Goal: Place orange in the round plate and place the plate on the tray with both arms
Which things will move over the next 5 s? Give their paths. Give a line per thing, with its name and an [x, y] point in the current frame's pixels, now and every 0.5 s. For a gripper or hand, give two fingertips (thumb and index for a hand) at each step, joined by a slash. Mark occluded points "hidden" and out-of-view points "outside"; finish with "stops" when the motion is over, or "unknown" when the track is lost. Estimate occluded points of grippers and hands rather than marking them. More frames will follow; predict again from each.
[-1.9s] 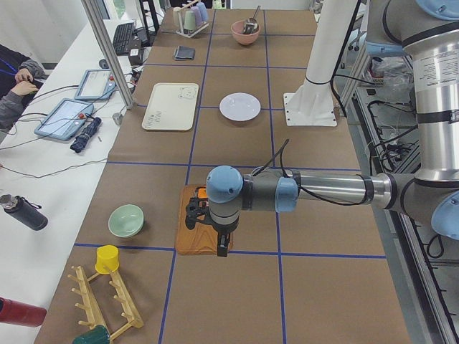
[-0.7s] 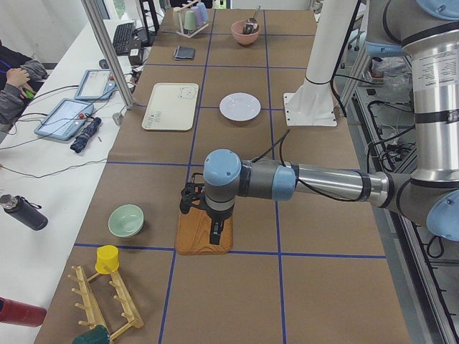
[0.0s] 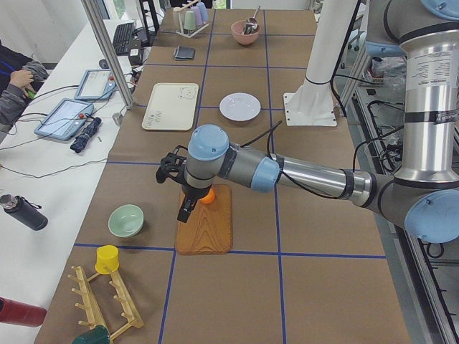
orange: [207, 196] [207, 196] [207, 196] [207, 196] [207, 196] [205, 183] [203, 165] [200, 147] [219, 123] [238, 103] [241, 104]
robot's left gripper: [185, 219]/[196, 196] [183, 209]/[194, 187] [201, 202]/[207, 182] [203, 198]/[208, 179] [200, 202]/[204, 185] [204, 206]/[208, 189] [204, 199]/[208, 186] [201, 163]/[203, 151] [219, 122]/[218, 112] [242, 112]/[240, 103] [244, 112]/[242, 104]
robot's right gripper: [213, 1]/outside [212, 9]/[209, 3] [214, 29]/[213, 23] [218, 38]/[218, 32] [218, 39]/[218, 33] [218, 39]/[218, 33] [218, 39]/[218, 33] [218, 40]/[218, 34] [217, 42]/[218, 37] [219, 51]/[223, 48] [223, 58]/[228, 56]

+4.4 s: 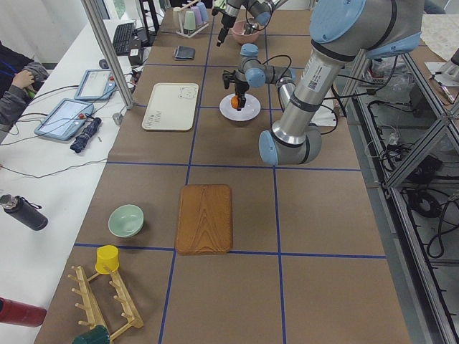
orange: [237, 102] [240, 104] [243, 105] [245, 106] [245, 106] [245, 106] [245, 106] [245, 106] [242, 106] [235, 106] [229, 105]
robot's left gripper: [241, 111]/[239, 103] [244, 112]/[242, 104] [242, 111]/[240, 100] [219, 118]/[220, 106] [190, 159]/[192, 144] [166, 229]/[175, 207] [181, 265]/[190, 238] stops
robot's right gripper: [218, 49]/[222, 46] [223, 57]/[227, 55] [227, 63]/[232, 62] [235, 72]/[242, 73] [240, 76]/[248, 79] [245, 82]/[252, 85] [246, 87]/[253, 90] [245, 95]/[251, 96] [241, 98]/[247, 99] [240, 100]/[243, 100] [235, 95]/[236, 96]

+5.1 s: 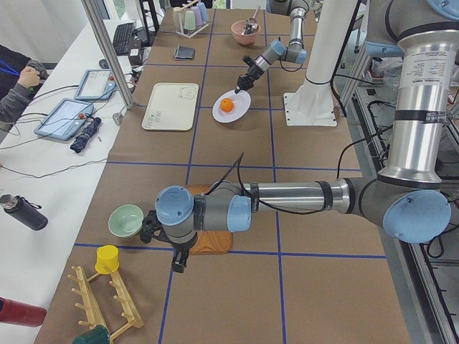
orange: [227, 105] [206, 102] [185, 98] [170, 98] [163, 103] stops
white round plate: [232, 106] [211, 101] [190, 95] [176, 95] [168, 100] stops
human hand on the right: [33, 68]/[39, 72] [36, 70]/[44, 74] [39, 72]/[48, 76] stops
robot's left gripper: [183, 265]/[192, 238] [187, 265]/[194, 237] [197, 260]/[201, 232] [198, 259]/[202, 231] [198, 258]/[202, 230] [198, 257]/[202, 230] [198, 258]/[202, 230] [201, 258]/[204, 230] [202, 254]/[204, 226] [201, 250]/[205, 223] [203, 248]/[206, 221]
robot's right gripper: [233, 93]/[234, 93] [224, 84]/[224, 85] [203, 79]/[204, 79] [181, 83]/[181, 84] [176, 90]/[177, 90] [179, 90]/[185, 93] [180, 86]/[189, 83] [182, 65]/[186, 57] [187, 29]/[186, 21] [204, 8]/[202, 1] [216, 2]/outside

